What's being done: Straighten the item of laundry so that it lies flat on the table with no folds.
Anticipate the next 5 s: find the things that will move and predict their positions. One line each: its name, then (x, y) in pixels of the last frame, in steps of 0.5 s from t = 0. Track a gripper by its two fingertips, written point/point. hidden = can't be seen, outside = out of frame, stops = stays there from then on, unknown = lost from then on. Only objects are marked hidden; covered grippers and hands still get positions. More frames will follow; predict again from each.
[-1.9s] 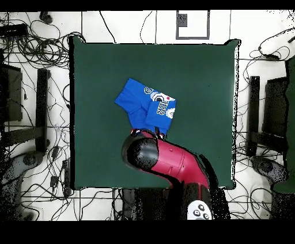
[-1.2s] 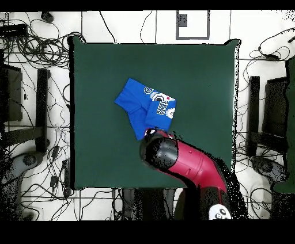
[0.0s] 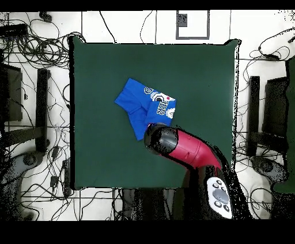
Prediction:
gripper: (158, 128)/(167, 130) (159, 120)/(168, 122) (155, 110)/(164, 113) (150, 104)/(159, 106) (148, 101)/(158, 102) (148, 102)/(157, 104) (147, 109)/(156, 111) (146, 110)/(154, 113) (155, 108)/(163, 112) (160, 109)/(168, 113) (161, 107)/(168, 111)

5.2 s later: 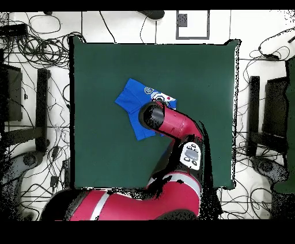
gripper: (161, 104)/(169, 108) (162, 101)/(169, 105) (160, 100)/(168, 104) (156, 98)/(163, 103) (154, 97)/(161, 102) (151, 95)/(158, 99) (150, 93)/(158, 98) (149, 98)/(157, 102) (148, 107)/(156, 111) (148, 112)/(156, 115) (148, 112)/(156, 116)

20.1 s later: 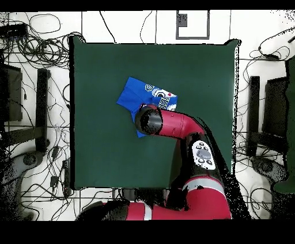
gripper: (150, 107)/(158, 109) (150, 107)/(159, 109) (150, 107)/(159, 110) (150, 107)/(158, 110) (150, 105)/(159, 107) (151, 100)/(160, 103) stops

